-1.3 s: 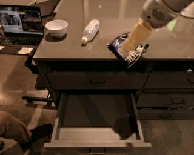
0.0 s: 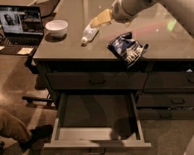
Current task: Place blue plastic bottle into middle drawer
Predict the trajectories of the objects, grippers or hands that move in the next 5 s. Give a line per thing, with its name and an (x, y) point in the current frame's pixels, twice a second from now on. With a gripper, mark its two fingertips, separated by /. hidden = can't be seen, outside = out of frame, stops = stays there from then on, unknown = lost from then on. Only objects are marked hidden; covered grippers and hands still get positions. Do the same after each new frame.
robot gripper with yellow fingers: (91, 26)/(127, 26) (89, 23)/(124, 26) (87, 21)/(122, 25) (85, 18)/(119, 26) (82, 17)/(114, 27) (79, 19)/(110, 28) (77, 20)/(108, 28) (76, 19)/(107, 28) (77, 20)/(107, 29) (77, 22)/(107, 31) (75, 22)/(105, 31)

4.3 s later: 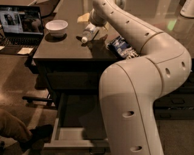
clear plastic bottle with blue label: (91, 31) (91, 31) (91, 31) (91, 31) (91, 31) (91, 31) (91, 31) (91, 31) (95, 30) (100, 28) (104, 26)
robot gripper with yellow fingers: (78, 22)/(107, 31) (76, 22)/(106, 31) (74, 23)/(104, 30) (73, 24)/(103, 31) (74, 26)/(103, 32) (77, 27)/(101, 32) (79, 29)/(100, 32) (83, 29)/(98, 31) (89, 26)/(102, 28) (93, 22)/(107, 25) (96, 19)/(112, 23)

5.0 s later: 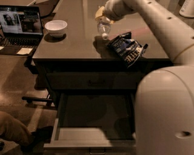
clear plastic bottle with blue label: (104, 26) (105, 24) (105, 27) (105, 37) (104, 56) (104, 70) (105, 77) (103, 83) (100, 97) (97, 108) (94, 113)
robot gripper with yellow fingers: (96, 19)/(112, 23) (97, 17)/(113, 22) (96, 20)/(112, 24) (94, 29)/(111, 33) (92, 48)/(108, 49) (93, 64)/(107, 62) (93, 73)/(107, 69) (91, 80)/(105, 76) (89, 97)/(102, 91) (86, 109)/(98, 103) (84, 114)/(95, 108)

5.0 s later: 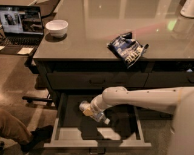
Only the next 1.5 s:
clear plastic bottle with blue label: (94, 113) (93, 116) (93, 119) (93, 120)
robot gripper with yellow fingers: (84, 114)/(95, 108) (84, 119)/(94, 112) (85, 122)/(93, 114) (85, 124)/(93, 115)

